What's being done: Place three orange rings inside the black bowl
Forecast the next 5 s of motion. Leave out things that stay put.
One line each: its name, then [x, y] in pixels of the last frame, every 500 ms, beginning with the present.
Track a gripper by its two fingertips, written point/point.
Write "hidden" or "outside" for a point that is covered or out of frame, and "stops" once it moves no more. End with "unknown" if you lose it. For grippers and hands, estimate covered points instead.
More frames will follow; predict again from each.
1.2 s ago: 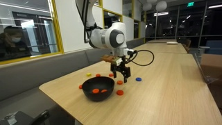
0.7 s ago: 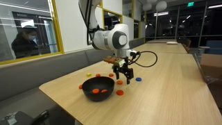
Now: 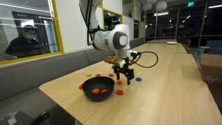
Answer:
orange ring: [120, 82] [120, 82] [120, 82] [120, 82] [120, 82] [120, 82] [120, 82] [120, 83] [121, 82] [124, 76] [123, 73]
gripper: [129, 84]/[119, 80] [128, 84]/[118, 80] [127, 85]/[118, 80] [127, 85]/[118, 80] [128, 84]/[118, 80] [126, 85]/[117, 81] [125, 85]/[116, 80] [123, 85]/[117, 82] [123, 84]/[119, 82] [127, 78]/[122, 76] [126, 74]/[121, 73]

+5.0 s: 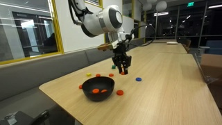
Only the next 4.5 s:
orange ring: [123, 73] [108, 72] [97, 74] [92, 75] [92, 79] [93, 92] stops
gripper: [126, 74]/[121, 73] [111, 73]/[107, 72] [100, 75]/[96, 73] [93, 78]/[91, 76] [95, 78]/[92, 74] [105, 74]/[100, 69] [117, 59]/[110, 54] [117, 40]/[107, 38] [109, 16]/[95, 18] [116, 1]/[98, 5]

